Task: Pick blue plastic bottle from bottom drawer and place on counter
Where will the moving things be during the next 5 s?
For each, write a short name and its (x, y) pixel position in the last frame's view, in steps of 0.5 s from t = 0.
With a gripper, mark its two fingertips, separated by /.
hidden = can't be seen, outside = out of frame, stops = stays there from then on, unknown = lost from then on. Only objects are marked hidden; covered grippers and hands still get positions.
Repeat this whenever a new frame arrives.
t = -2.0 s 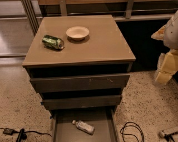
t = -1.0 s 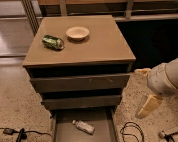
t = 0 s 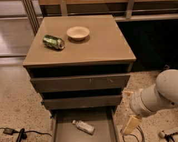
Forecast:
robot gripper with yellow fingers: (125, 92)/(123, 134) (117, 96)/(118, 136) (113, 101)/(114, 138) (112, 104)/(111, 138) (110, 104)/(109, 135) (108, 103)/(106, 133) (106, 104)/(104, 134) (104, 107)/(101, 135) (102, 111)/(98, 137) (99, 114)/(95, 139) (95, 115)/(91, 140)

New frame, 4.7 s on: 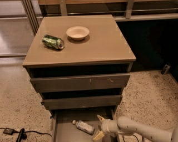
clear plastic bottle with blue and white label: (84, 127) (84, 127) (84, 127) (84, 127) (84, 127) (84, 127) (84, 127) (83, 127) (84, 127) (85, 125) (90, 121)
robot gripper with yellow fingers: (97, 115)/(94, 140) (93, 116)/(90, 139) (89, 116)/(86, 139) (90, 116)/(86, 139) (90, 117)/(85, 140) (89, 120)/(85, 140) (88, 123)/(84, 137) (87, 124)/(85, 134) (88, 123)/(85, 134) (90, 122)/(87, 132) (95, 118)/(93, 128)

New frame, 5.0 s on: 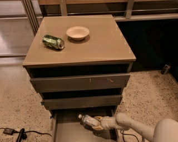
clear plastic bottle with blue and white label: (90, 121) (95, 121) (97, 119) (98, 115) (99, 111) (99, 111) (98, 114) (98, 109) (96, 93) (96, 95) (97, 85)
robot gripper with yellow fingers: (95, 118)/(93, 128) (100, 117)/(98, 128) (102, 114)/(102, 127) (103, 110)/(104, 123) (104, 105)/(104, 118) (104, 105)/(104, 120) (104, 107)/(106, 123) (104, 100)/(107, 118) (102, 83)/(106, 102) (102, 84)/(106, 103) (102, 75)/(107, 93)

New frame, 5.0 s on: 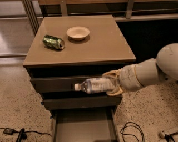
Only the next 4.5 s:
clear plastic bottle with blue and white label: (97, 85) (100, 62) (102, 49) (103, 49) (101, 48) (97, 48) (93, 47) stops
robot gripper with yellow fingers: (102, 75)/(107, 93) (108, 53)/(108, 71) (111, 43)/(107, 59) (112, 43)/(107, 59) (109, 42)/(105, 58) (105, 41)/(102, 56) (101, 40)/(98, 55) (99, 40)/(97, 55) (99, 40)/(97, 56) (99, 40)/(96, 57)

